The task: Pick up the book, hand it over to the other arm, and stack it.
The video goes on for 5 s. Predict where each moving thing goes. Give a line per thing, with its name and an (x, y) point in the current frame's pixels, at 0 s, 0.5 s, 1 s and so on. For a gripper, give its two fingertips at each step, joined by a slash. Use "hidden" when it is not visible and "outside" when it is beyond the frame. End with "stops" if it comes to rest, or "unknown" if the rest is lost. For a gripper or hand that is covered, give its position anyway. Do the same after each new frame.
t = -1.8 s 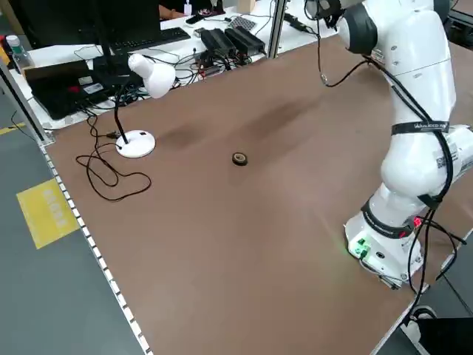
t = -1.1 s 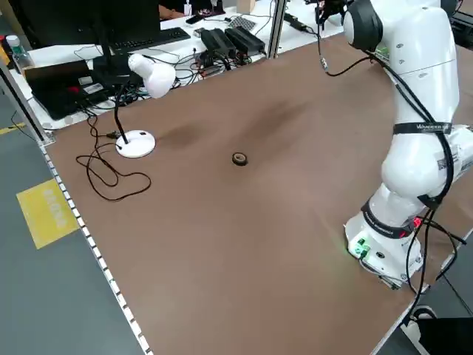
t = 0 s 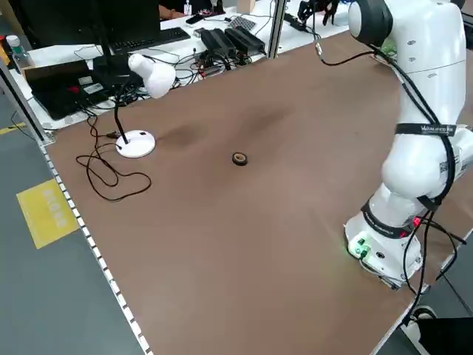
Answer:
grey and beige book: hidden hidden hidden (409, 35) (408, 38) (408, 40) (407, 43) (406, 44) (404, 44) stops
left gripper: (305, 26)/(327, 24) (293, 31)/(316, 29) (283, 34)/(305, 32) (274, 37)/(296, 35) (278, 43)/(299, 40) (282, 48)/(303, 45) (278, 48)/(299, 45) (272, 42)/(294, 40) (271, 33)/(293, 31) (270, 25)/(293, 22) (270, 19)/(293, 16)

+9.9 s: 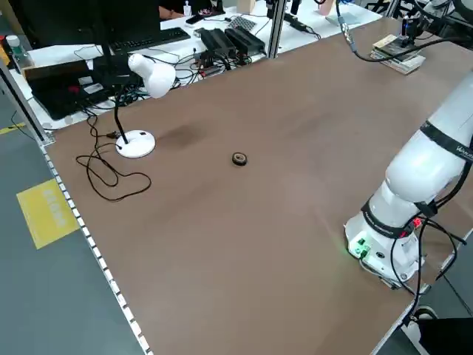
right gripper: (403, 45)/(405, 49) (405, 41)/(407, 48) (406, 37)/(410, 47) (408, 33)/(412, 47) (408, 26)/(416, 40) (409, 19)/(420, 34) (402, 17)/(413, 31) (398, 12)/(408, 26) (396, 10)/(407, 23) stops

